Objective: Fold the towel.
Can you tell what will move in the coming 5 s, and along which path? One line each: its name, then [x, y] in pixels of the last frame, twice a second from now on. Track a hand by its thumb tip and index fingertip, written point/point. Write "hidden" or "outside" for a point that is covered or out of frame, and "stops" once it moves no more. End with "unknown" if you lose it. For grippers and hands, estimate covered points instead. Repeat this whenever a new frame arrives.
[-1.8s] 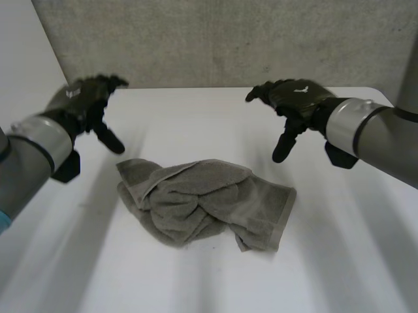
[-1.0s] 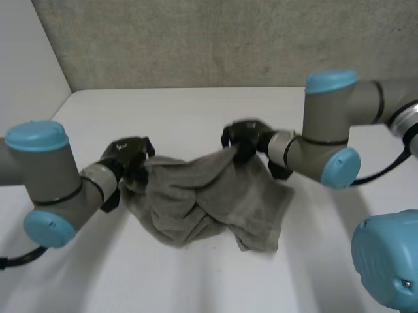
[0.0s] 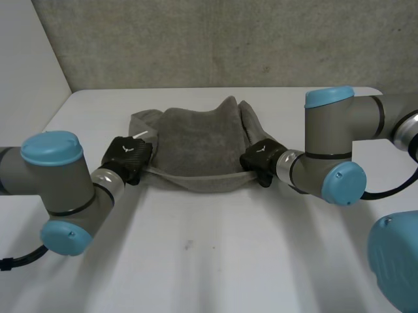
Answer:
gray towel: [204, 147] [209, 146] [212, 144] [212, 143] [217, 148] [224, 158] [225, 158] [228, 151] [233, 135] [238, 147] [227, 85]
left robot hand: [140, 176]/[149, 160] [139, 158]/[149, 141] [138, 146]/[148, 129] [139, 158]/[149, 140] [139, 182]/[152, 154] [140, 198]/[157, 160] [149, 199]/[165, 171] [147, 174]/[159, 156] [103, 126]/[117, 105] [89, 110]/[103, 91] [83, 63]/[92, 46]
right robot hand: [261, 181]/[246, 168] [269, 188]/[252, 161] [274, 185]/[259, 158] [288, 159]/[277, 146] [320, 147]/[309, 135] [338, 162]/[326, 149] [337, 166]/[325, 153] [341, 158]/[329, 145] [386, 97]/[369, 77] [381, 82]/[363, 64] [362, 53]/[348, 37]

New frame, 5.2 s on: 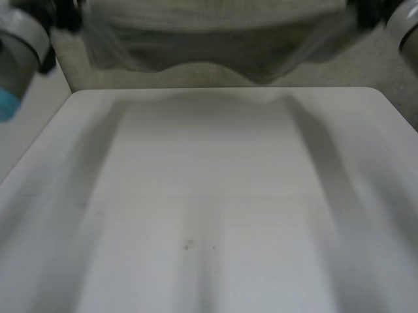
gray towel: [219, 36] [209, 145] [225, 181] [217, 171] [217, 171] [218, 173] [221, 168] [222, 165] [221, 166] [221, 167] [258, 172]
left robot hand: [73, 27]/[80, 10] [103, 175]/[112, 159] [72, 194]/[92, 172] [118, 137]/[128, 122] [120, 143]/[130, 129] [125, 154]/[136, 140] [126, 155]/[137, 141] [128, 150]/[139, 134] [118, 139]/[131, 97] [120, 162]/[138, 112] [118, 171]/[136, 120]
right robot hand: [364, 23]/[353, 7] [326, 167]/[312, 156] [376, 172]/[353, 160] [323, 130]/[308, 112] [326, 136]/[305, 97] [326, 164]/[314, 143] [329, 141]/[320, 126] [329, 136]/[321, 122] [340, 135]/[324, 96] [344, 180]/[329, 154] [397, 176]/[385, 159]

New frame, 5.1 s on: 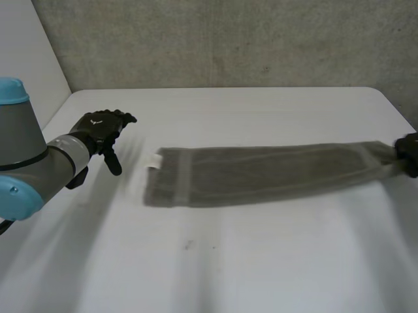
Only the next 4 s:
gray towel: [268, 173] [250, 175] [232, 177] [222, 177] [214, 177] [210, 177] [209, 177] [204, 178] [201, 178]
left robot hand: [118, 172]/[135, 121] [115, 174]/[132, 121] [112, 176]/[129, 121] [112, 178]/[130, 123] [113, 181]/[131, 126] [160, 176]/[176, 121] [199, 172]/[213, 116] [178, 175]/[191, 121] [161, 178]/[173, 125]
right robot hand: [410, 173]/[399, 156] [331, 173]/[313, 140] [253, 172]/[227, 124] [221, 181]/[191, 134] [200, 191]/[166, 151] [230, 182]/[206, 136] [262, 167]/[248, 113] [246, 161]/[230, 108] [234, 156]/[216, 104]

